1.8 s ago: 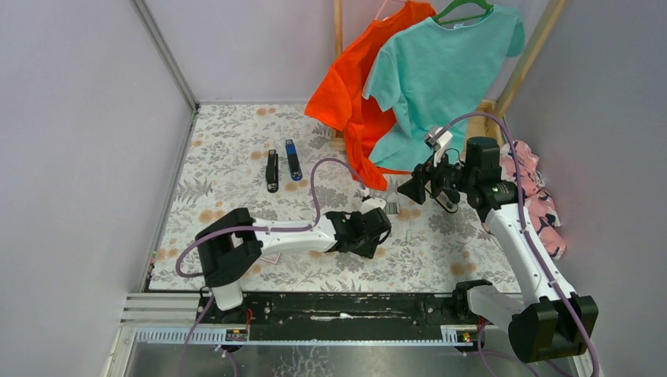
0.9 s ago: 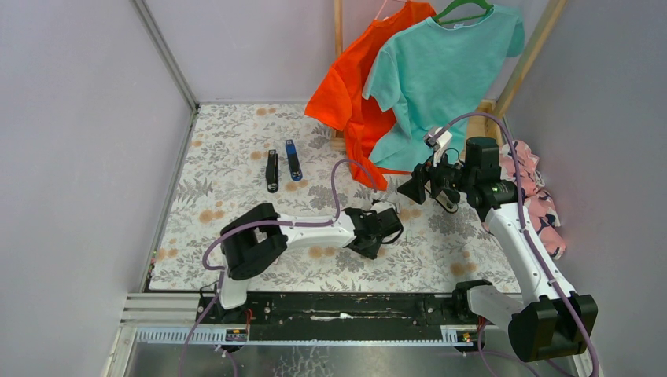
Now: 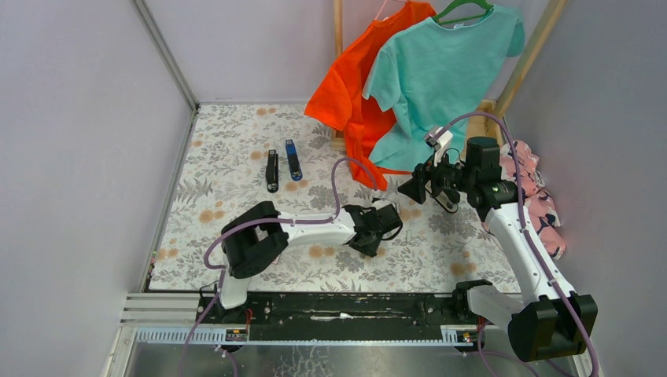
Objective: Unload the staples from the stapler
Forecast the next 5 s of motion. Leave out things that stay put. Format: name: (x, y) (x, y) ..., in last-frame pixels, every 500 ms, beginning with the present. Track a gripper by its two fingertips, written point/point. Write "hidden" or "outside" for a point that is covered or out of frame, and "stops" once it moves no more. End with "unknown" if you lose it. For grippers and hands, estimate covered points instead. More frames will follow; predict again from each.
silver staple strip: hidden hidden hidden hidden hidden (375, 220) (382, 188) stops
robot's left gripper: (361, 248)/(368, 251) (360, 252)/(367, 255) (359, 253)/(366, 257) (359, 256)/(364, 258) (357, 256)/(360, 258) (372, 227)/(375, 228) (383, 191)/(384, 192) (383, 186)/(383, 187) stops
robot's right gripper: (399, 188)/(412, 173) (399, 188)/(413, 173) (399, 188)/(413, 173) (399, 188)/(413, 173) (399, 188)/(412, 174) (392, 190)/(400, 175) (390, 165)/(388, 152) (383, 177)/(376, 163) (382, 177)/(376, 167) stops

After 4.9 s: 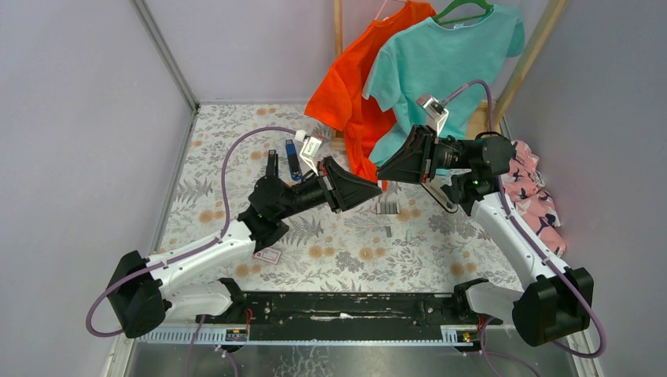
silver staple strip: (380, 184) (383, 184) (387, 188) (392, 199) (395, 206) (396, 206) (396, 207) (395, 207) (393, 208) stops
robot's left gripper: (380, 185)/(381, 187) (373, 189)/(378, 196) (352, 208)/(363, 214) (357, 207)/(364, 211) (370, 189)/(372, 190) (374, 194)/(376, 195) (373, 201)/(375, 202) (360, 202)/(362, 203) (339, 208)/(342, 210) (327, 215)/(336, 220) (326, 216)/(337, 222)
robot's right gripper: (377, 174)/(376, 172) (379, 175)/(378, 173) (389, 179)/(391, 176) (395, 201)/(397, 199) (395, 201)/(397, 199) (396, 199)/(398, 198) (397, 199)/(399, 197) (394, 202)/(397, 200) (386, 202)/(388, 200) stops

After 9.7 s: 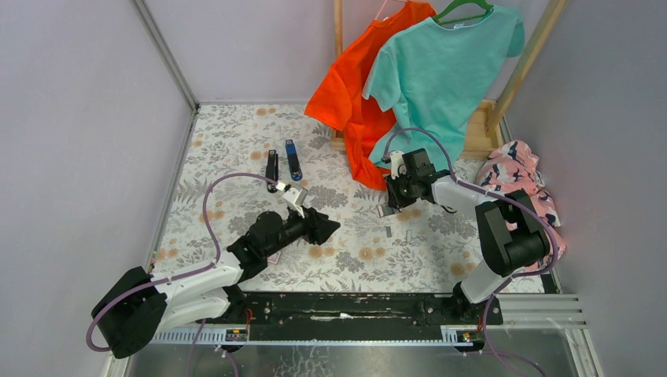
robot's left gripper: (330, 217)/(341, 224) (330, 217)/(341, 223) (330, 217)/(341, 223) (330, 215)/(341, 222) (329, 215)/(340, 221) (329, 215)/(340, 222) (329, 215)/(340, 222) (337, 215)/(351, 222) (336, 203)/(352, 209) (339, 190)/(354, 194) (355, 198)/(368, 201)

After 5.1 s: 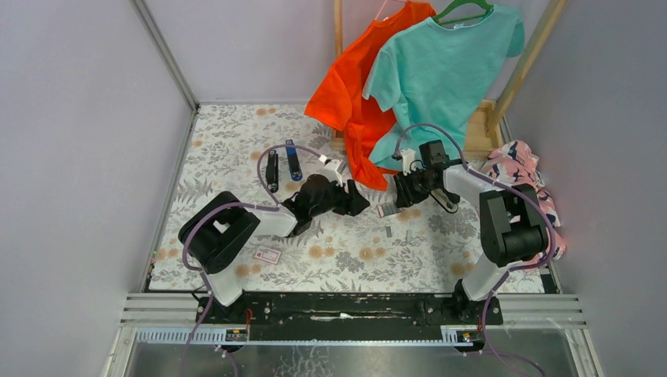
robot's left gripper: (356, 198)/(369, 202) (360, 204)/(374, 208) (360, 205)/(374, 208) (363, 205)/(377, 208) (364, 206)/(378, 209) (363, 200)/(379, 214) (364, 194)/(376, 212) (373, 199)/(382, 215) (375, 203)/(384, 218) stops

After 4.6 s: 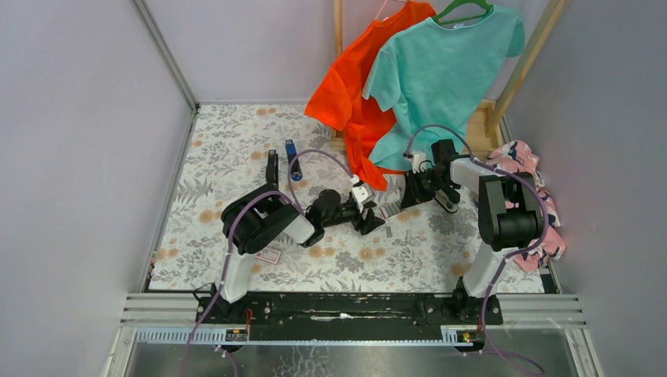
robot's right gripper: (402, 206)/(404, 206) (401, 207)/(402, 207) (400, 208)/(402, 207) (401, 205)/(404, 205) (402, 205)/(403, 205) (403, 205)/(403, 205) (405, 191)/(408, 190) (395, 205)/(397, 204) (398, 207)/(400, 205) stops

